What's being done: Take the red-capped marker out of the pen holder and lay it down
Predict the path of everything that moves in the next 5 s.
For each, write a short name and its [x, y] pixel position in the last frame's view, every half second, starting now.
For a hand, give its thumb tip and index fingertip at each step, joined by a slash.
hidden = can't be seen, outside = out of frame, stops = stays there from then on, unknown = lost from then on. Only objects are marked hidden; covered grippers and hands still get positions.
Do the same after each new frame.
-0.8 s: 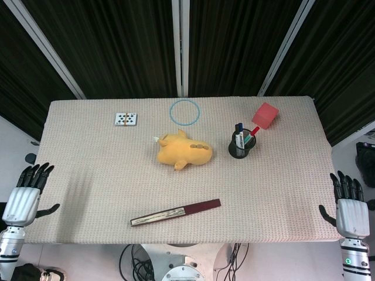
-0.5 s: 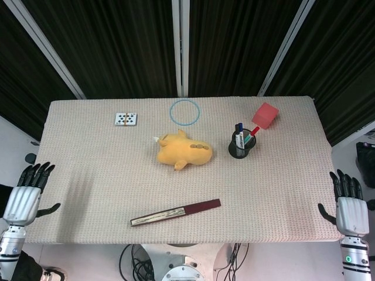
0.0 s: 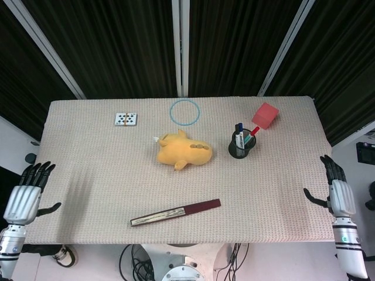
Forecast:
red-capped marker: [248, 139] [248, 139] [248, 139] [248, 141] [249, 140] [249, 142] [250, 141] [252, 140] [272, 164] [280, 176] [272, 174]
right robot hand: [305, 189]/[321, 157] [277, 161]/[291, 138] [256, 145]/[265, 127] [247, 147]/[248, 129] [248, 147]/[250, 131] [252, 143]/[253, 135] [255, 141]/[256, 135] [257, 141]/[259, 136] [272, 167]/[275, 162] [275, 183]/[275, 176] [289, 187]/[294, 166]

